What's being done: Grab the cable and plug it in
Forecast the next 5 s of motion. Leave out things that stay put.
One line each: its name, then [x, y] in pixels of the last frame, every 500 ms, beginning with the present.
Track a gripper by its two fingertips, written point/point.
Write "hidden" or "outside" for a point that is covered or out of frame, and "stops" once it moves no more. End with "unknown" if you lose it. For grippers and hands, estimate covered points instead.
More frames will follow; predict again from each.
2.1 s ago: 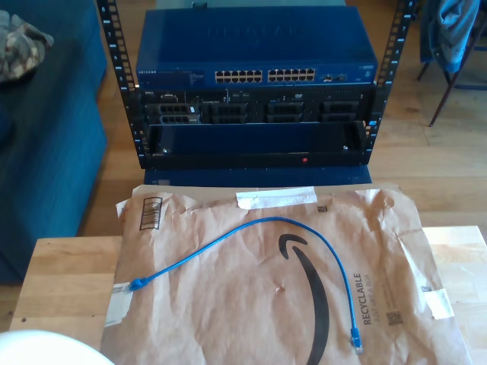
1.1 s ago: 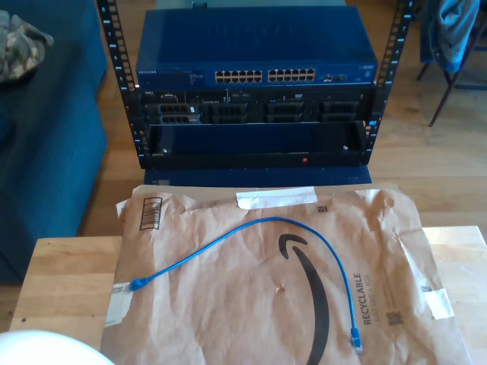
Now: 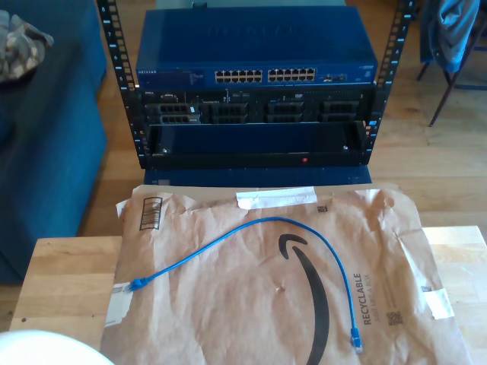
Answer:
robot's left gripper: outside outside outside outside outside outside outside [6, 266]/[14, 220] [20, 255]/[26, 210] [20, 257]/[25, 212] [20, 260]/[26, 215]
robot's right gripper: outside outside outside outside outside outside outside [418, 143]/[428, 189] [331, 123]/[348, 166] [246, 146]/[265, 187] [178, 229]/[199, 269]

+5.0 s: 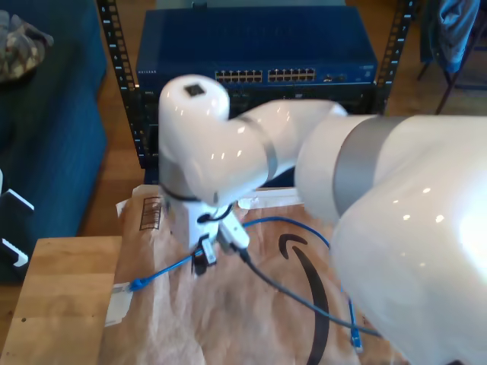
blue ethernet cable: [260, 260] [260, 260] [260, 260] [261, 262] [294, 253] [358, 240] [390, 234] [400, 209] [401, 209] [406, 163] [413, 148]
robot's left gripper: [20, 260]/[26, 215] [21, 261]/[27, 216] [22, 264]/[28, 219] [21, 262]/[27, 218] [22, 260]/[28, 215] [115, 192]/[121, 147] [195, 128]/[199, 80] [239, 52]/[244, 1] [257, 40]/outside stops
robot's right gripper: [178, 229]/[199, 269] [155, 264]/[176, 301] [159, 264]/[172, 297] [158, 269]/[165, 287] [175, 239]/[176, 243] [310, 166]/[310, 169] [342, 130]/[342, 134] [389, 104]/[389, 107] [391, 104]/[391, 108] [404, 58]/[403, 62] [406, 15]/[406, 20]

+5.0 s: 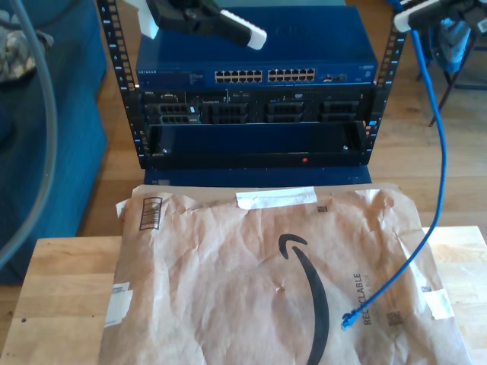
blue ethernet cable: [413, 148] [369, 144] [341, 154] [330, 157] [328, 155] [318, 153] [301, 152] [301, 162] [312, 160] [316, 147] [319, 157]
robot's left gripper: [258, 38]/outside [257, 38]/outside [257, 35]/outside [260, 32]/outside [265, 29]/[269, 10] [268, 25]/[269, 16] [257, 26]/[258, 20] [241, 38]/[242, 35] outside outside outside
robot's right gripper: [406, 15]/[406, 20] [354, 16]/[354, 20] [312, 37]/[312, 41] [304, 45]/[304, 49] [304, 43]/[304, 47] [297, 44]/[297, 48] [295, 30]/[295, 62] outside/[312, 27] outside/[292, 17] outside outside/[251, 23]

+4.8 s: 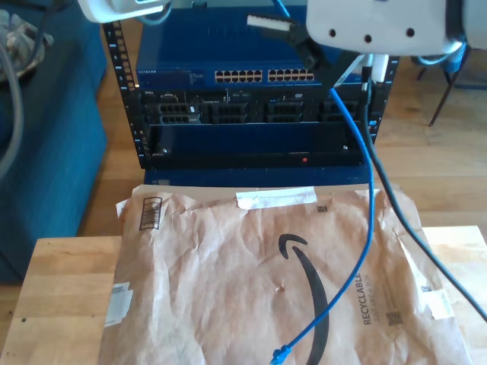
blue ethernet cable: [323, 156] [312, 160] [311, 160] [310, 157] [345, 144] [333, 141] [361, 158] [415, 190] [442, 213] [446, 224] [450, 233]
robot's left gripper: outside outside outside outside outside outside [180, 38]/[182, 44] [109, 147]/[99, 129] outside outside outside
robot's right gripper: outside/[260, 17] outside/[236, 25] outside/[231, 10] outside outside outside outside [378, 44]/[376, 51] [392, 77]/[390, 85] [405, 80]/[403, 87] [403, 108]/[401, 115]

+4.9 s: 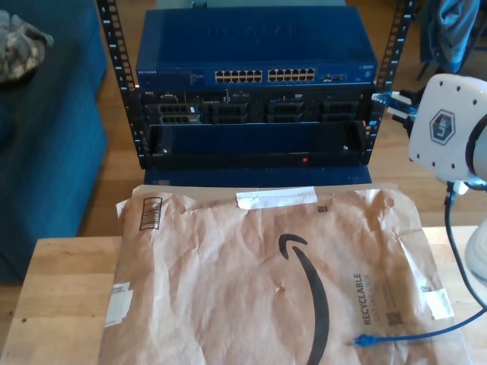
blue ethernet cable: [449, 232] [452, 236] [455, 240] [454, 246] [407, 243] [388, 239] [378, 232] [369, 226] [365, 214] [366, 205] [368, 200]
robot's right gripper: [402, 104]/[400, 111] [429, 110]/[427, 117] [427, 106]/[425, 113] [411, 123]/[410, 130] [341, 129]/[340, 135] [314, 122]/[314, 128] [295, 103]/[295, 108] [291, 115]/[291, 120] [288, 99]/[288, 104] [318, 96]/[317, 100] [319, 89]/[318, 93]

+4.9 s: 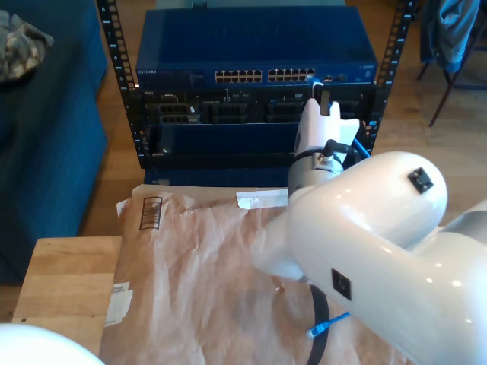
blue ethernet cable: [368, 200] [367, 199] [365, 199] [363, 197] [361, 194] stops

